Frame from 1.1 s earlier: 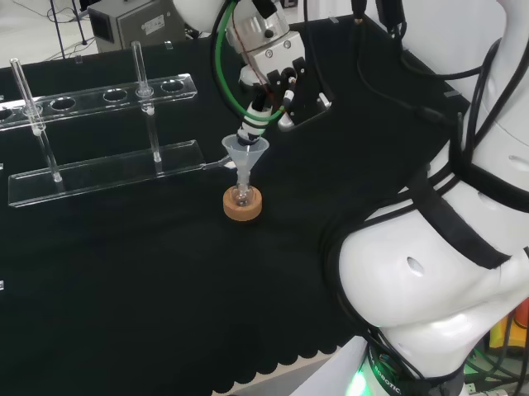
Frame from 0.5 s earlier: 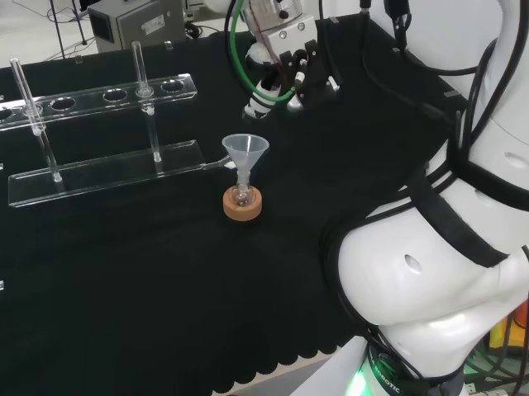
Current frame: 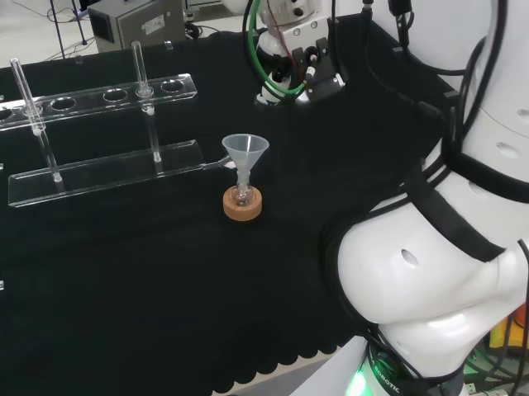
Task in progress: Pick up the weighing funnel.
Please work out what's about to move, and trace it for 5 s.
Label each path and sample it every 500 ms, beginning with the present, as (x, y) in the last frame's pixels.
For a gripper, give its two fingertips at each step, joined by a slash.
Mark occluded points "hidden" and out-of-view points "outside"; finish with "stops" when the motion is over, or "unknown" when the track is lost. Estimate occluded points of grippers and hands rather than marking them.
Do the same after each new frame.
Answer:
robot gripper: (263, 108)/(257, 100) (278, 105)/(272, 97) (276, 119)/(270, 111) (275, 123)/(270, 116) (271, 140)/(266, 131) (266, 148)/(262, 140) (260, 153)/(256, 144) (255, 157)/(250, 148) (251, 160)/(247, 152) (248, 163)/(244, 155) (244, 166)/(240, 158)

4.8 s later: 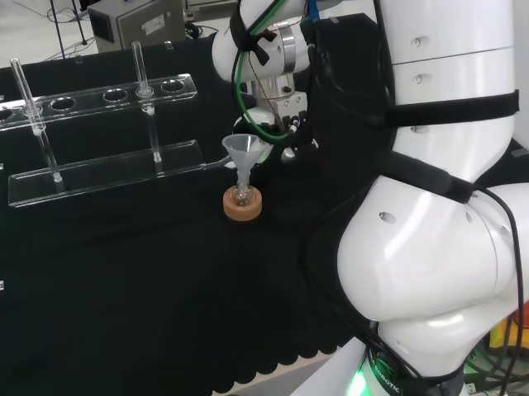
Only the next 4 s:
clear glass weighing funnel: (220, 163) (220, 163) (220, 163) (220, 163) (220, 163) (220, 163) (228, 151) (236, 139) (245, 128)
robot gripper: (246, 165)/(242, 157) (241, 168)/(237, 160) (237, 170)/(233, 161) (236, 170)/(232, 162) (235, 169)/(232, 162) (234, 168)/(231, 162) (243, 157)/(241, 150) (253, 146)/(250, 139) (262, 134)/(259, 127)

